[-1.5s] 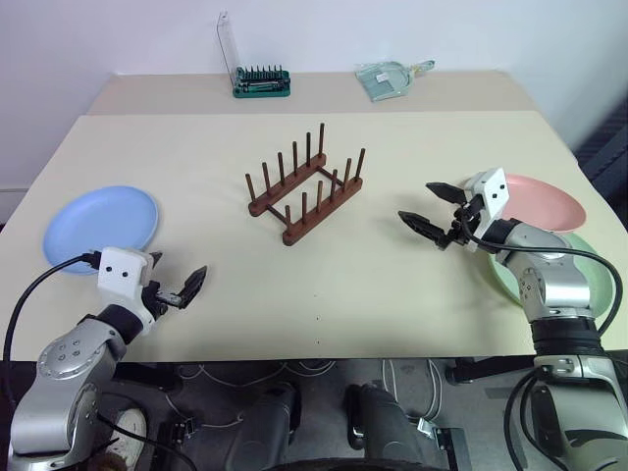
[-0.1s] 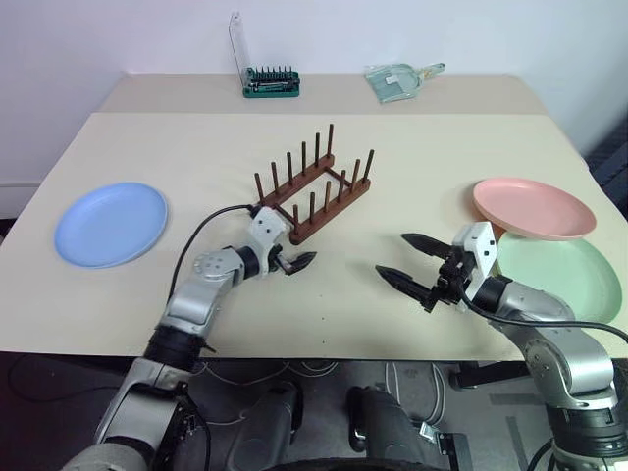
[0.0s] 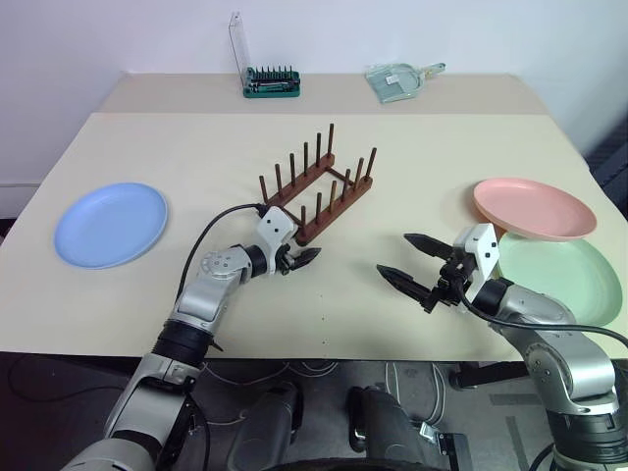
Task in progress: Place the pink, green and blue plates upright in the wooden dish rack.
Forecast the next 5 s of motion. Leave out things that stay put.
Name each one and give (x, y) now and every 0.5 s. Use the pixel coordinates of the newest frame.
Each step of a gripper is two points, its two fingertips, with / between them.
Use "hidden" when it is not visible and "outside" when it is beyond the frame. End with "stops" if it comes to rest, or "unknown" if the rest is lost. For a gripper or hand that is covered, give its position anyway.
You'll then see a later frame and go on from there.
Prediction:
wooden dish rack: (318, 189) (335, 203) (351, 217) (359, 225) (362, 222) (358, 213) (348, 212) (353, 211) (355, 196) (358, 194) (361, 192)
pink plate: (535, 208) (534, 208) (532, 207) (530, 207) (535, 209) (527, 207) (515, 201) (522, 204) (520, 204) (523, 204) (530, 198)
green plate: (559, 278) (559, 277) (558, 277) (555, 277) (559, 279) (553, 275) (542, 268) (548, 272) (546, 271) (549, 272) (553, 273)
blue plate: (111, 225) (110, 225) (109, 225) (108, 227) (112, 224) (109, 227) (97, 235) (103, 231) stops
left gripper: (291, 227)/(322, 248) (293, 234)/(318, 259) (295, 242)/(314, 271) (281, 259)/(294, 283) (307, 275)/(308, 278) (312, 251)/(314, 254) (307, 278)/(308, 281) (343, 265)/(344, 268) (316, 233)/(318, 235) (313, 252)/(315, 255) (317, 264)/(318, 267)
right gripper: (403, 235)/(376, 265) (410, 242)/(382, 272) (416, 249)/(389, 280) (410, 265)/(391, 289) (389, 263)/(387, 266) (382, 240)/(380, 243) (346, 251)/(344, 255) (366, 249)/(364, 252) (387, 233)/(385, 236) (429, 212)/(410, 236) (477, 193)/(449, 228)

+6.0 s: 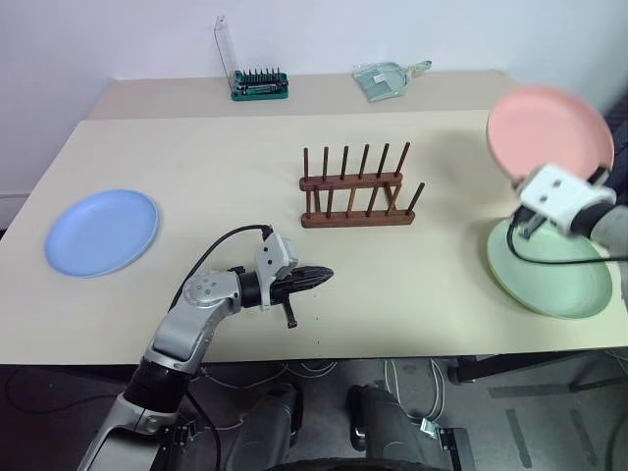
pink plate: (549, 140) (494, 101) (422, 109) (419, 132) (419, 161) (417, 160) (418, 160) (421, 160) (423, 161) (416, 159) (409, 157)
green plate: (549, 268) (551, 270) (552, 271) (551, 270) (555, 271) (554, 270) (558, 255) (541, 158) (427, 40) (391, 90) (363, 131)
left gripper: (333, 270)/(334, 274) (328, 265)/(329, 268) (324, 261)/(325, 264) (325, 261)/(326, 264) (326, 260)/(327, 263) (332, 262)/(333, 265) (335, 264)/(336, 268) (333, 266)/(334, 269) (334, 264)/(336, 268) (324, 260)/(326, 264) (317, 257)/(319, 260)
right gripper: (517, 183)/(514, 187) (476, 129)/(468, 132) (430, 116)/(420, 116) (427, 131)/(418, 131) (468, 112)/(446, 113) (524, 221)/(490, 244) (513, 258)/(489, 274) (499, 171)/(492, 176) (424, 39)/(405, 45) (394, 70)/(381, 73) (372, 92)/(363, 92)

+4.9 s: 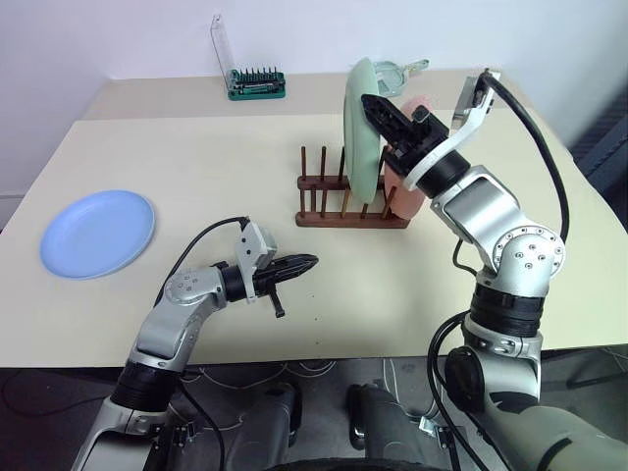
pink plate: (410, 157) (409, 157) (415, 159) (409, 157) (410, 157) (408, 157) (408, 157) (408, 157) (405, 157) (402, 156) (397, 156)
green plate: (362, 131) (362, 152) (361, 157) (360, 156) (364, 156) (362, 156) (362, 156) (362, 155) (359, 155) (357, 155) (351, 155)
blue plate: (97, 234) (96, 235) (95, 235) (94, 235) (96, 233) (93, 234) (169, 166) (246, 98) (268, 81) (263, 80) (252, 74)
left gripper: (317, 257)/(319, 260) (317, 257)/(319, 260) (317, 256)/(319, 259) (259, 213)/(277, 225) (16, 215)/(45, 238) (44, 265)/(52, 274) (112, 174)/(118, 182) (179, 84)/(183, 90) (150, 44)/(158, 48) (64, 17)/(78, 18) (40, 58)/(58, 51)
right gripper: (370, 95)/(361, 95) (376, 93)/(365, 94) (374, 70)/(357, 70) (370, 65)/(334, 99) (322, 115)/(296, 174) (316, 132)/(293, 189) (299, 128)/(282, 189) (282, 124)/(271, 188) (267, 136)/(262, 184) (259, 145)/(256, 168) (246, 133)/(242, 140)

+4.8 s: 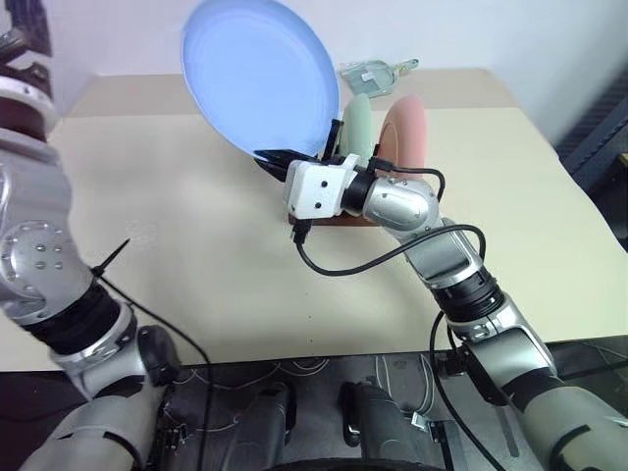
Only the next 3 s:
blue plate: (260, 79) (254, 81) (280, 112) (293, 139) (297, 154) (302, 154) (310, 155)
left gripper: (12, 0)/(29, 0) (132, 168)/(170, 178) (205, 218)/(242, 239) (224, 225)/(260, 249) (232, 227)/(267, 252) (227, 227)/(262, 252) (216, 228)/(251, 250)
right gripper: (254, 151)/(253, 158) (252, 104)/(242, 107) (276, 97)/(267, 97) (288, 97)/(276, 98) (291, 88)/(276, 90) (359, 76)/(332, 93) (468, 137)/(433, 179)

